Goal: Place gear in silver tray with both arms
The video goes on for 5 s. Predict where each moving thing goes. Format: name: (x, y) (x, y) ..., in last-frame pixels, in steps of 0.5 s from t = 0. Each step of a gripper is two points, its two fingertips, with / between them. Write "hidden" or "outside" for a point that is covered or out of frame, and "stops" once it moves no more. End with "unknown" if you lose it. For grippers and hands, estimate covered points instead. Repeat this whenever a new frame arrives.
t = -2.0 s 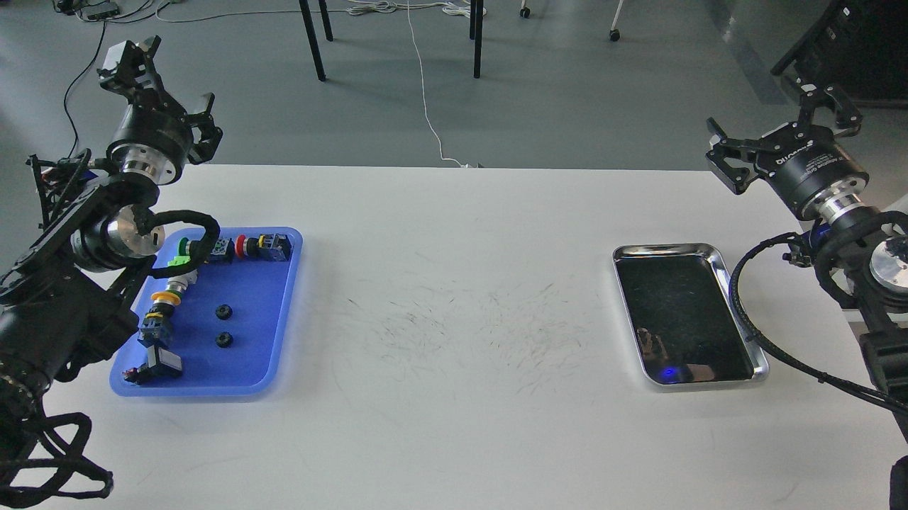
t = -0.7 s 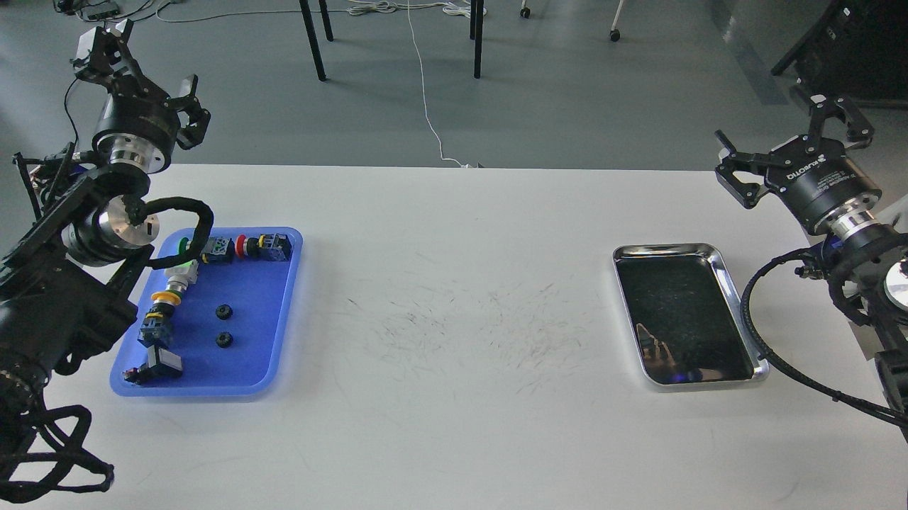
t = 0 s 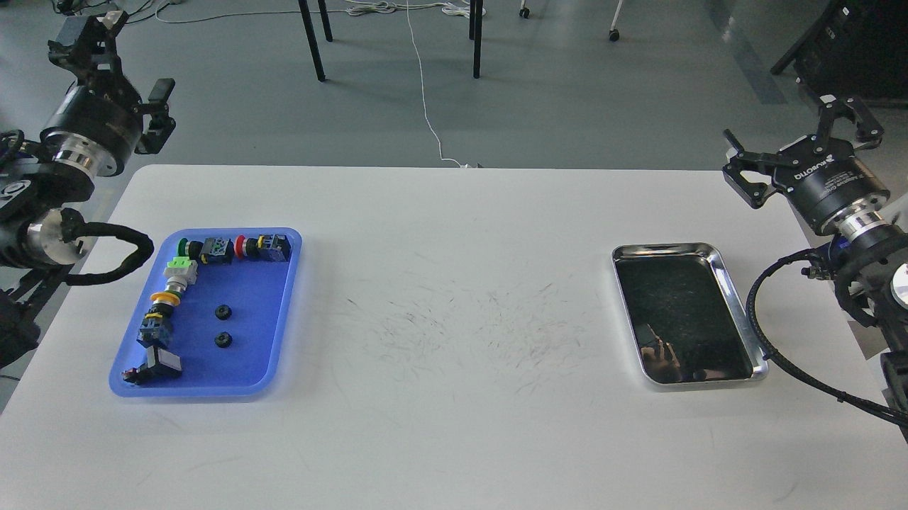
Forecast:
small black gear: (224, 312) (224, 312) (224, 312) (224, 312) (224, 312) (224, 312) (224, 312) (254, 247) (306, 135) (485, 220) (545, 311)
robot's left gripper: (116, 18)/(164, 79) (193, 128)/(181, 171) (218, 266)/(173, 257) (244, 305)/(201, 280) (237, 309)/(198, 291) (238, 313)/(207, 299) (226, 315)/(215, 310) (227, 298)/(222, 295) (281, 132)/(276, 128) (508, 223)/(503, 219) (521, 294)/(516, 290)
robot's right gripper: (800, 88)/(730, 129) (806, 94)/(735, 134) (799, 100)/(729, 140) (795, 102)/(726, 142) (795, 102)/(726, 142) (796, 102)/(727, 142) (799, 101)/(730, 141) (799, 101)/(729, 140) (803, 99)/(733, 140) (808, 110)/(738, 150) (821, 114)/(751, 154)

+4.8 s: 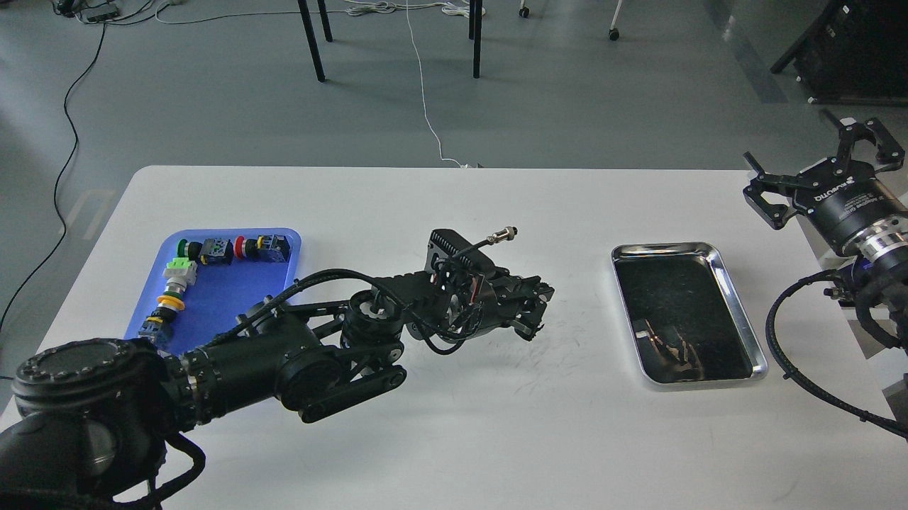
small black gear: (545, 292) (546, 344) (550, 365) stops
robot's left gripper: (544, 290)/(539, 287) (539, 346)/(534, 343) (568, 369)/(548, 352) (590, 265)/(543, 249) (337, 13)/(342, 70) (176, 86)/(228, 138) (158, 90)/(212, 141) (97, 90)/(156, 141) (87, 88)/(147, 140) stops
robot's right gripper: (821, 112)/(751, 152) (820, 115)/(750, 155) (821, 115)/(751, 154) (817, 114)/(748, 154) (813, 82)/(743, 135) (638, 98)/(630, 173) (550, 326)/(609, 328) (517, 339)/(573, 324) (524, 365)/(577, 346) (527, 368)/(571, 353) (542, 365)/(556, 360)

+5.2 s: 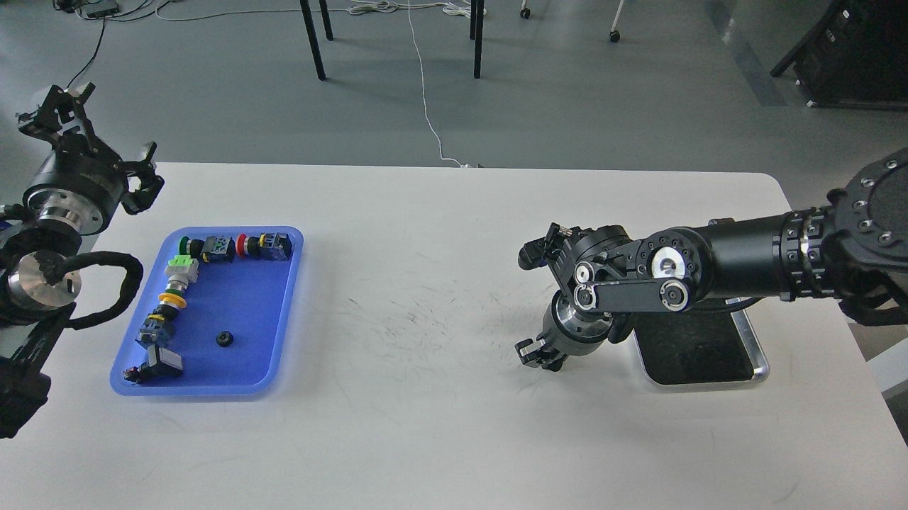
small black gear: (550, 363) (553, 243) (664, 255) (663, 279) (663, 294) stops
robot's left gripper: (86, 90)/(146, 142) (82, 90)/(142, 142) (90, 94)/(149, 146) (89, 93)/(148, 145) (85, 93)/(145, 144) (50, 103)/(110, 154) (51, 70)/(91, 135) (165, 225)/(115, 243) (230, 312)/(179, 291) (253, 335)/(210, 317) (240, 338)/(214, 326)
robot's right gripper: (550, 358)/(552, 357) (548, 240)/(549, 240) (672, 256)/(672, 256) (664, 285)/(667, 285) (634, 264)/(688, 272) (587, 35)/(600, 100) (745, 39)/(684, 91) (727, 128)/(673, 170) (721, 129)/(667, 171) stops

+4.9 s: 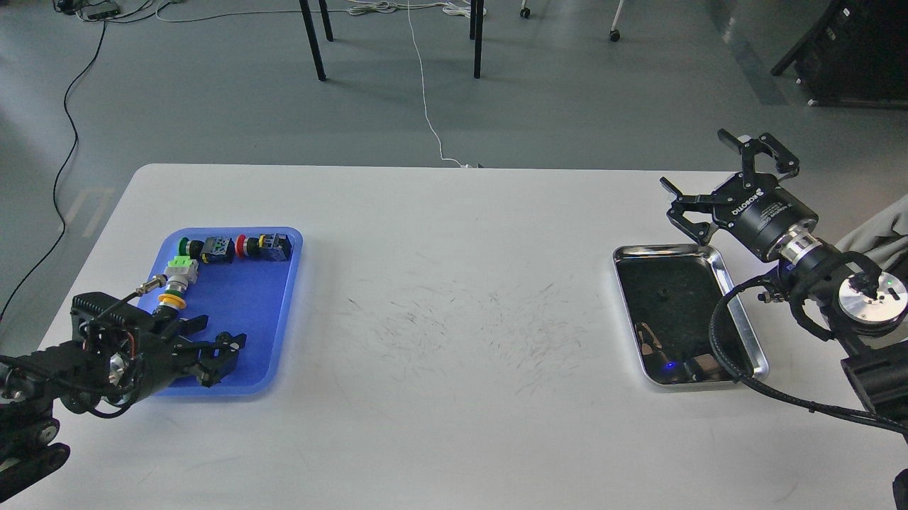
small black gear: (224, 340) (224, 340) (217, 279) (356, 229) (532, 282) (560, 321) (544, 329) (533, 336) (525, 341) stops
robot's left gripper: (241, 338)/(212, 325) (234, 342)/(220, 335) (223, 320)/(219, 318) (323, 201)/(319, 198) (565, 285)/(561, 282) (550, 316)/(546, 313) (552, 333)/(543, 325) (565, 353)/(517, 320) (590, 192)/(531, 180) outside/(198, 33) (94, 62)/(137, 122)
robot's right gripper: (718, 133)/(665, 177) (718, 138)/(666, 181) (718, 138)/(666, 181) (721, 136)/(668, 179) (729, 134)/(676, 178) (735, 129)/(681, 173) (733, 135)/(681, 180) (733, 134)/(681, 180) (735, 128)/(681, 174) (721, 85)/(670, 141) (535, 107)/(553, 170)

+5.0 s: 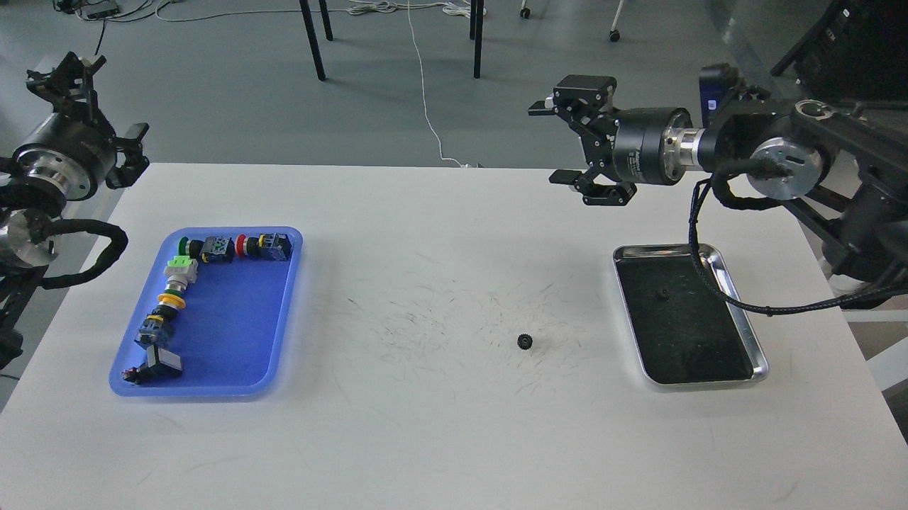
small black gear: (525, 341) (525, 341) (525, 341) (525, 341) (525, 341) (525, 341) (525, 341) (525, 341) (502, 268) (660, 296) (701, 330)
robot's left gripper: (94, 63)/(138, 123) (132, 91)/(174, 146) (109, 89)/(153, 145) (91, 83)/(136, 140) (80, 80)/(127, 137) (78, 79)/(125, 136) (72, 78)/(119, 135) (69, 77)/(117, 135) (51, 73)/(101, 131) stops
robot's right gripper: (529, 115)/(550, 175) (468, 289)/(526, 288) (485, 324)/(542, 311) (487, 332)/(542, 320) (498, 330)/(552, 317) (503, 348)/(550, 337) (512, 341)/(538, 335) (523, 340)/(529, 338) (483, 271)/(490, 270) (651, 294)/(659, 295) (704, 338)/(713, 338)

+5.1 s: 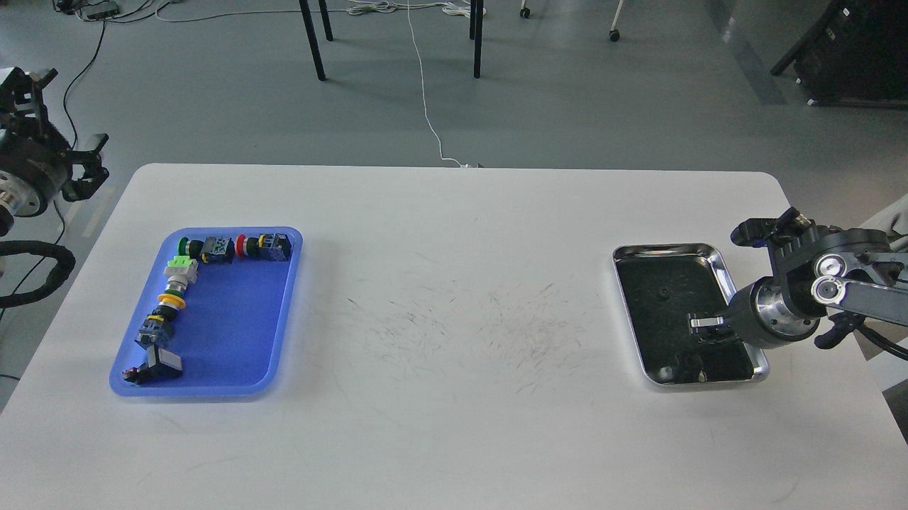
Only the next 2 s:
small black gear: (708, 336) (691, 339) stops
robot's left gripper: (47, 76)/(96, 134) (47, 75)/(97, 133) (39, 70)/(90, 129) (23, 54)/(76, 115) (120, 38)/(170, 96)
robot's right gripper: (702, 337)/(712, 338) (673, 336)/(708, 337) (634, 283)/(689, 293) outside/(689, 52) (772, 79)/(707, 124)

